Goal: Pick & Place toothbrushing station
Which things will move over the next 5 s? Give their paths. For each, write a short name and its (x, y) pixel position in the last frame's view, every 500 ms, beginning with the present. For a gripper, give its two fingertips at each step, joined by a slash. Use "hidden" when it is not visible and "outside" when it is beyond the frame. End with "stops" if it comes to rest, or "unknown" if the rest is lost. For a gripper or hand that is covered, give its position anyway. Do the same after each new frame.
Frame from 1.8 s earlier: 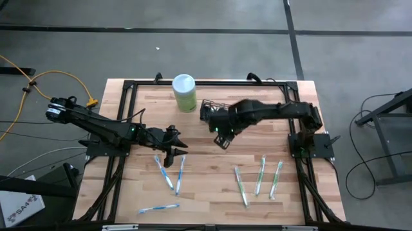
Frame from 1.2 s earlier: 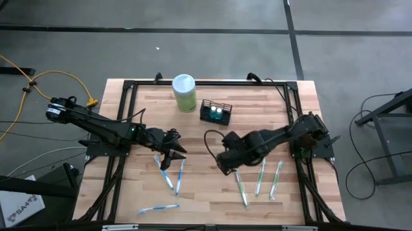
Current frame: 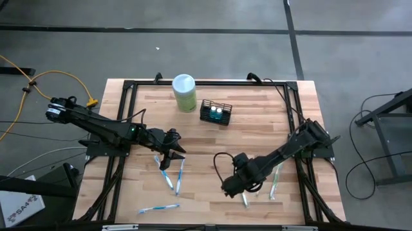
green toothbrush in clear wrapper: (241, 187) (241, 187) (241, 187) (241, 187) (241, 187) (242, 187) (242, 187) (241, 185) (235, 179) (230, 173) (221, 164)
robot's right gripper: (245, 176)/(250, 174) (240, 179)/(245, 177) (239, 179)/(244, 177) (237, 180)/(242, 178) (236, 181)/(241, 178) (236, 180)/(241, 179) (236, 179)/(240, 177) (237, 178)/(240, 177) (237, 176)/(237, 176) (226, 168)/(226, 168) (213, 160)/(213, 160)

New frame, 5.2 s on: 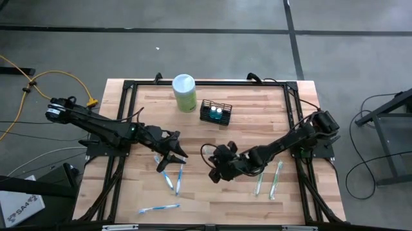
green toothbrush in clear wrapper: (217, 160) (214, 138) (217, 116) (221, 102) (225, 98) (230, 98) (229, 99) (226, 101) (223, 104) stops
robot's left gripper: (188, 158)/(186, 163) (192, 141)/(191, 146) (194, 132)/(193, 137) stops
robot's right gripper: (209, 158)/(209, 157) (208, 133)/(208, 133) (215, 111)/(215, 111) (222, 94)/(222, 94) (228, 91)/(228, 91) (233, 91)/(233, 91) (232, 91)/(232, 91) (227, 96)/(227, 96) (223, 101)/(223, 101) stops

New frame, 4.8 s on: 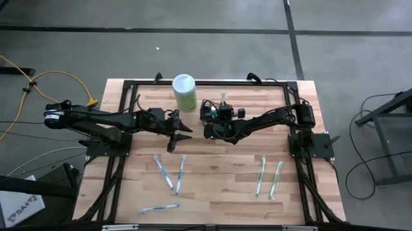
robot's left gripper: (193, 132)/(192, 137) (193, 132)/(192, 137) (193, 132)/(192, 137) (193, 132)/(192, 138) (193, 132)/(192, 138) (192, 133)/(192, 138) (192, 138)/(191, 143) (192, 144)/(190, 149) (191, 146)/(190, 151) stops
robot's right gripper: (222, 102)/(224, 101) (220, 103)/(225, 102) (219, 108)/(224, 107) (216, 123)/(220, 120) (238, 143)/(243, 141) (251, 160)/(256, 159) (254, 170)/(260, 170) (257, 172)/(262, 174) (259, 173)/(264, 174) (257, 174)/(262, 175) (257, 177)/(262, 178)

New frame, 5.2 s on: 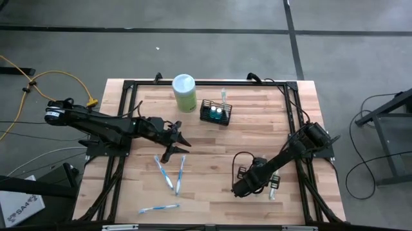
green toothbrush in clear wrapper: (260, 175) (260, 175) (254, 168) (243, 153) (236, 148) (225, 147) (207, 150) (194, 152) stops
robot's right gripper: (257, 178)/(262, 179) (260, 177)/(261, 177) (254, 169)/(254, 169) (241, 155)/(241, 155) (233, 150)/(234, 150) (224, 146)/(225, 146) (206, 151)/(206, 150) (194, 151)/(194, 151) stops

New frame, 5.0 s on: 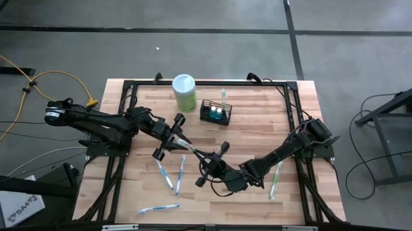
green toothbrush in clear wrapper: (192, 150) (191, 149) (191, 148) (192, 149) (199, 143) (215, 128) (218, 113) (219, 107) stops
robot's left gripper: (191, 144)/(188, 149) (190, 146)/(189, 147) (190, 146)/(190, 147) (190, 147)/(190, 148) (196, 134)/(196, 135) (216, 124)/(216, 124) (218, 108)/(218, 109) (220, 100)/(220, 100) (226, 98)/(226, 98) (226, 99)/(226, 99) (225, 101)/(225, 101)
robot's right gripper: (195, 151)/(195, 151) (195, 151)/(195, 151) (194, 151)/(195, 151) (193, 154)/(197, 148) (208, 160)/(214, 154) (219, 175)/(226, 168) (224, 184)/(230, 177) (228, 191)/(233, 183) stops

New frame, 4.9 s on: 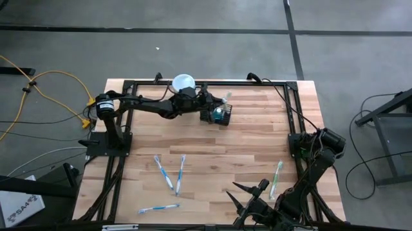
robot's left gripper: (226, 101)/(226, 101) (225, 100)/(225, 101) (223, 95)/(225, 99) (225, 95)/(226, 99) (227, 93)/(228, 98) (229, 111)/(230, 116) (209, 121)/(208, 127) (199, 135)/(197, 140) (193, 145)/(190, 150) (192, 146)/(190, 151) (193, 141)/(191, 147)
robot's right gripper: (228, 191)/(233, 183) (228, 191)/(233, 183) (228, 191)/(233, 183) (227, 191)/(233, 183) (227, 191)/(233, 183) (229, 194)/(235, 186) (229, 193)/(235, 185) (224, 184)/(230, 177) (216, 183)/(219, 177) (227, 178)/(231, 176) (248, 186)/(251, 186)

